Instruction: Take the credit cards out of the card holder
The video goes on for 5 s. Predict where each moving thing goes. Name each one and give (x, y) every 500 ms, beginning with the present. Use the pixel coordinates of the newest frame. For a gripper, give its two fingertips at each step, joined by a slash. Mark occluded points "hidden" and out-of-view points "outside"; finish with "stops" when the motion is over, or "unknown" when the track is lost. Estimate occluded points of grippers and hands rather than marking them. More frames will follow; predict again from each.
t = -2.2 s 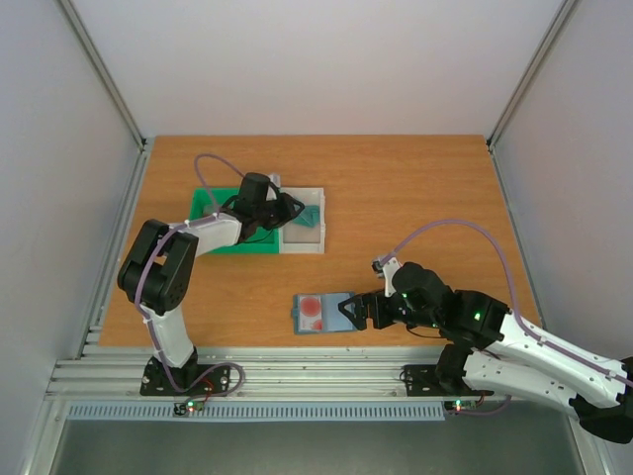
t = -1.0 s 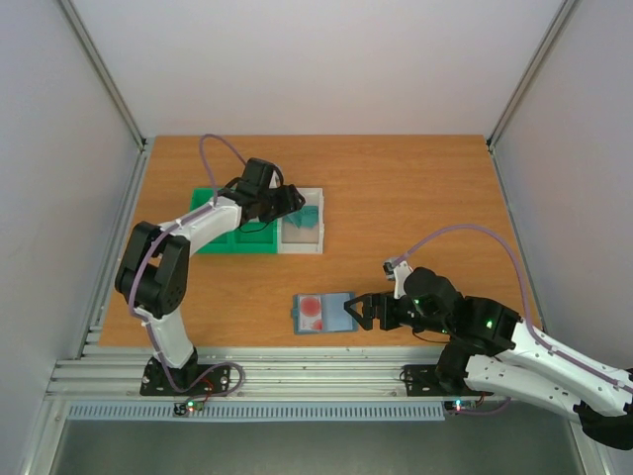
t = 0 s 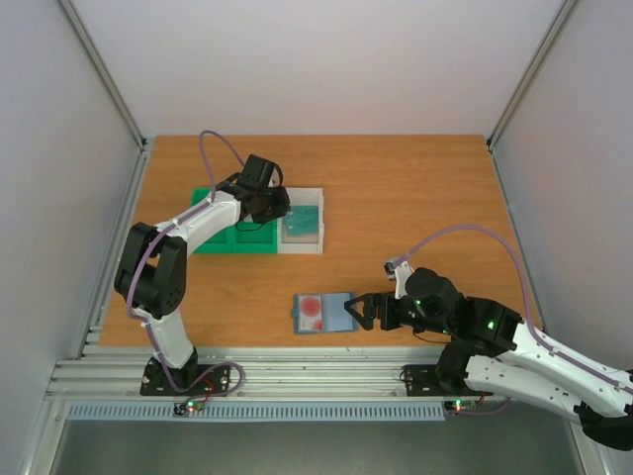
white card with red circles: (310, 313) (310, 313) (310, 313) (310, 313) (309, 312) (307, 311) (306, 311) (307, 311) (312, 311) (322, 310) (331, 308)
robot's left gripper: (289, 208)/(289, 208) (284, 215)/(295, 211) (279, 252)/(293, 248) (287, 291)/(295, 289) (302, 303)/(302, 303) (299, 310)/(299, 310) (297, 310)/(297, 310) (296, 311)/(296, 311) (296, 310)/(296, 310) (295, 309)/(296, 309) (288, 299)/(300, 297)
robot's right gripper: (347, 317)/(371, 296) (348, 317)/(373, 296) (338, 319)/(356, 307) (318, 317)/(327, 312) (318, 317)/(325, 314) (314, 315)/(319, 313) (314, 314)/(319, 313) (316, 314)/(316, 314) (323, 313)/(323, 313) (331, 312)/(331, 312) (339, 310)/(339, 310)

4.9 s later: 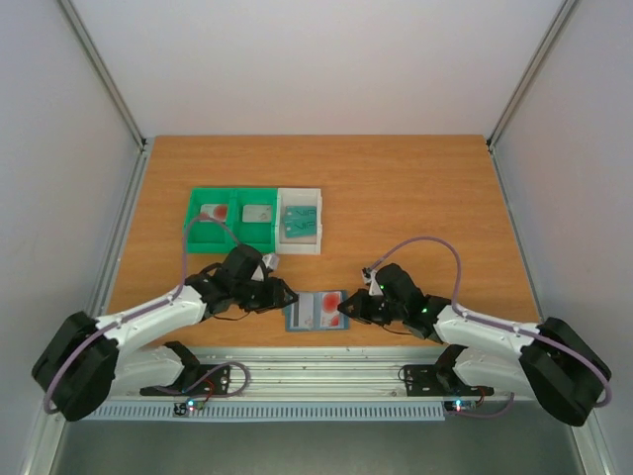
white card with red circles: (331, 310) (327, 294) (319, 283) (317, 288) (317, 306) (313, 315) (313, 317) (314, 317) (314, 316) (318, 309) (321, 276)
robot's left gripper: (288, 302)/(299, 299) (297, 296)/(307, 290) (306, 288)/(311, 282) (312, 286)/(312, 286) (311, 304)/(311, 304) (309, 310)/(309, 310) (309, 312)/(309, 312) (308, 313)/(308, 313) (308, 313)/(308, 313) (309, 295)/(311, 293) (302, 271)/(304, 265)
robot's right gripper: (339, 310)/(339, 310) (337, 297)/(337, 297) (329, 288)/(329, 288) (327, 297)/(331, 295) (339, 299)/(347, 288) (322, 315)/(327, 305) (321, 309)/(326, 297) (320, 309)/(325, 297) (319, 307)/(322, 301) (324, 297)/(324, 297) (332, 259)/(332, 259)

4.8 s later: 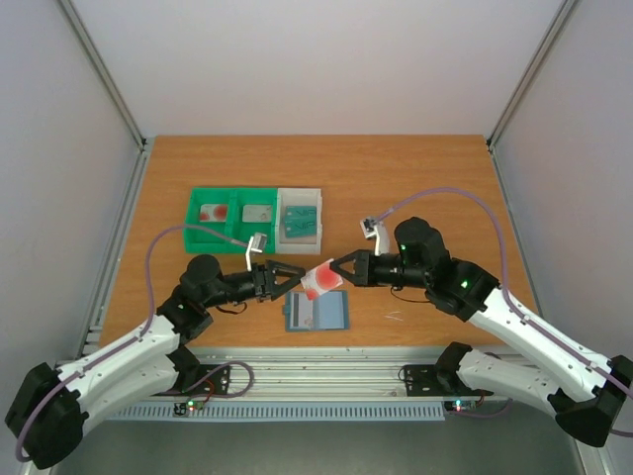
white card with red circles: (321, 279) (320, 268) (318, 258) (313, 248) (283, 232) (254, 215) (223, 201) (212, 205) (213, 207) (215, 208) (214, 212)
robot's left gripper: (303, 278)/(305, 274) (302, 263)/(303, 258) (302, 258)/(302, 258) (298, 256)/(298, 256) (287, 238)/(287, 238) (254, 208)/(254, 208) (215, 202)/(215, 202) (204, 202)/(204, 202) (207, 203)/(207, 203) (205, 204)/(211, 201) (195, 195)/(214, 182)
robot's right gripper: (331, 270)/(331, 270) (334, 247)/(334, 247) (332, 242)/(332, 242) (330, 255)/(344, 253) (328, 284)/(355, 274) (345, 293)/(370, 275) (351, 299)/(376, 281) (355, 298)/(381, 279) (359, 293)/(386, 273) stops

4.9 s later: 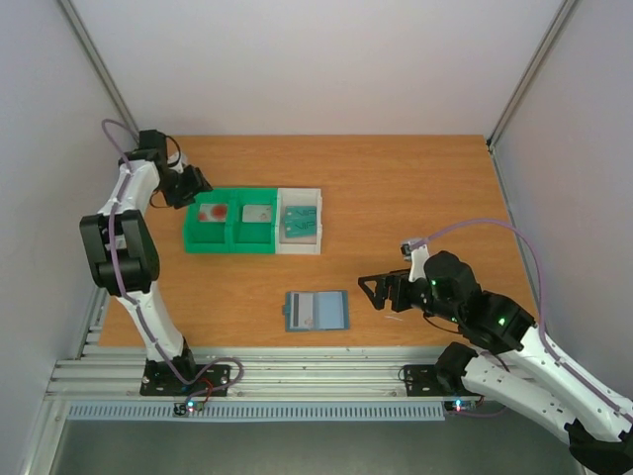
robot's left gripper: (196, 198)/(213, 188) (197, 187)/(219, 167) (237, 221)/(253, 205) (275, 255)/(290, 250) (298, 275)/(315, 270) (286, 293)/(309, 286) (290, 294)/(312, 287) (293, 295)/(315, 288) (297, 295)/(317, 287) (289, 297)/(311, 290) (295, 296)/(316, 288)
robot's right gripper: (359, 292)/(386, 271) (361, 292)/(390, 272) (361, 289)/(391, 274) (353, 290)/(368, 284) (343, 296)/(353, 291) (340, 308)/(349, 304) (339, 313)/(347, 311) stops

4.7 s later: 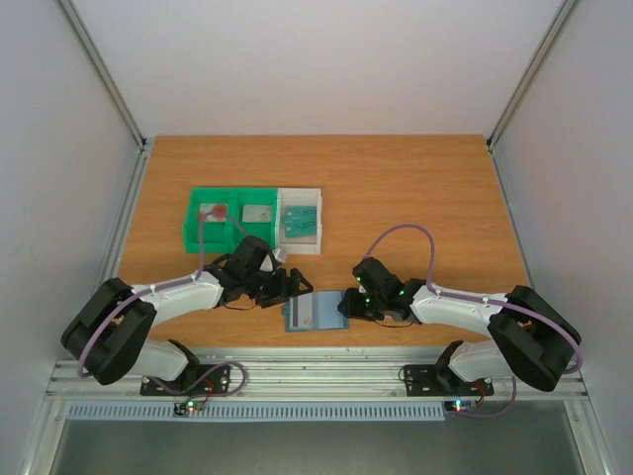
pale card with magnetic stripe: (304, 311) (310, 311) (318, 311) (323, 310) stops
robot's left gripper: (292, 297)/(314, 290) (301, 294)/(319, 285) (321, 297)/(335, 287) (324, 296)/(334, 289) (309, 303)/(318, 299) (314, 303)/(320, 301) (318, 301)/(318, 301) (313, 298)/(313, 298) (310, 300)/(310, 300) (309, 301)/(313, 299) (312, 300)/(316, 298)

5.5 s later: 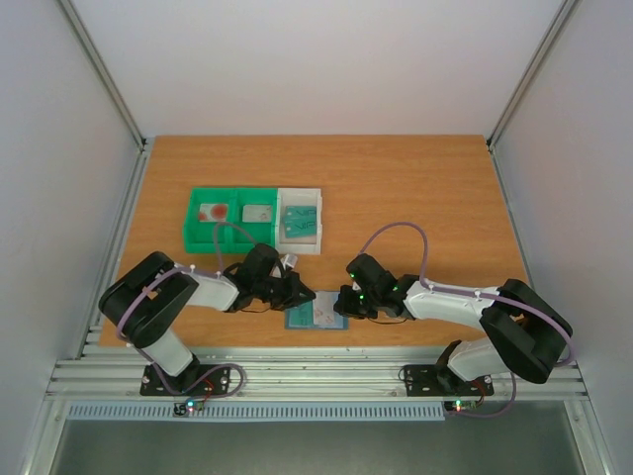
pale card with magnetic stripe: (323, 309) (305, 300) (272, 263) (252, 220) (247, 203) (252, 203) (257, 207) (257, 209) (257, 212) hidden hidden
robot's left gripper: (317, 297)/(317, 297) (299, 288)/(299, 288) (259, 253)/(259, 253) (238, 208)/(238, 208) (238, 198)/(238, 198) (245, 201)/(245, 201) (250, 203)/(251, 202) (250, 210)/(255, 206) (250, 203)/(267, 190) (253, 207)/(282, 193) (269, 236)/(292, 233)
robot's right gripper: (335, 310)/(337, 310) (338, 310)/(340, 310) (333, 310)/(348, 306) (329, 305)/(357, 294) (336, 305)/(365, 294) (339, 304)/(368, 292) (342, 302)/(372, 291) (344, 302)/(375, 291) (348, 303)/(379, 292) (346, 305)/(377, 295) (340, 302)/(356, 297)

